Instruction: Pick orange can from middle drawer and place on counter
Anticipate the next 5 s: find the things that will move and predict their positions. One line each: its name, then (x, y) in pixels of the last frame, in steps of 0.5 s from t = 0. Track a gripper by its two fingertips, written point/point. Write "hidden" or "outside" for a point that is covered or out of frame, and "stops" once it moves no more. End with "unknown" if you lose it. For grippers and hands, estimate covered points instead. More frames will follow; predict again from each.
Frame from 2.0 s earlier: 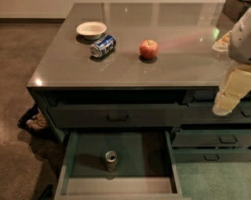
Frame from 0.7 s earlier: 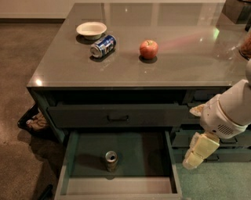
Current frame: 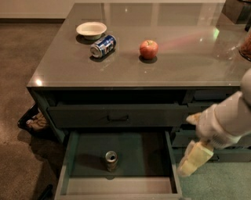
robot gripper: (181, 174)/(187, 120) (161, 189)/(172, 138) (151, 193)/(165, 143) (146, 191)/(161, 142) (141, 189)/(157, 140) (134, 184)/(150, 140) (131, 187)/(144, 144) (118, 188)/(132, 147) (110, 189)/(124, 149) (104, 188)/(118, 149) (101, 184)/(115, 146)

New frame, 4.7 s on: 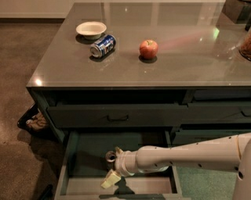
orange can: (111, 161) (111, 161) (111, 161) (111, 161) (111, 161) (112, 161) (112, 161) (111, 156) (111, 149) (110, 146) (109, 145)
robot gripper: (103, 187)/(117, 148) (100, 183)/(114, 145) (100, 177)/(113, 144) (101, 170)/(113, 144) (101, 167)/(111, 145) (102, 165)/(110, 147) (102, 164)/(108, 149) (102, 158)/(108, 144) (103, 150)/(108, 137) (103, 146)/(108, 133) (102, 146)/(107, 132)

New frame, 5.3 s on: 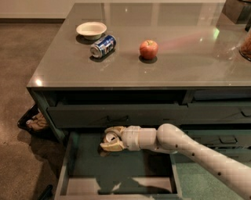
orange can: (108, 144) (108, 142) (108, 132) (108, 117) (109, 102) (112, 81) (116, 61) (114, 55) (119, 58) (120, 58) (114, 54)
robot gripper: (101, 145)/(105, 131) (99, 145)/(103, 128) (98, 136)/(102, 117) (98, 122)/(102, 104) (98, 109)/(102, 90) (101, 86)/(104, 65) (104, 62)/(107, 40) (103, 55)/(106, 34) (108, 56)/(111, 38) (109, 55)/(111, 40) (104, 51)/(105, 36)

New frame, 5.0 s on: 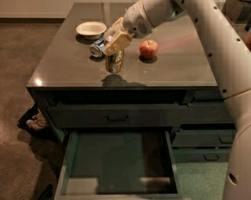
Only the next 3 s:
orange can: (114, 54) (111, 60) stops
robot gripper: (104, 51)/(105, 36) (101, 57)/(102, 42) (100, 58)/(102, 44) (100, 58)/(102, 44) (100, 57)/(102, 43) (103, 62)/(105, 37) (105, 67)/(108, 32)

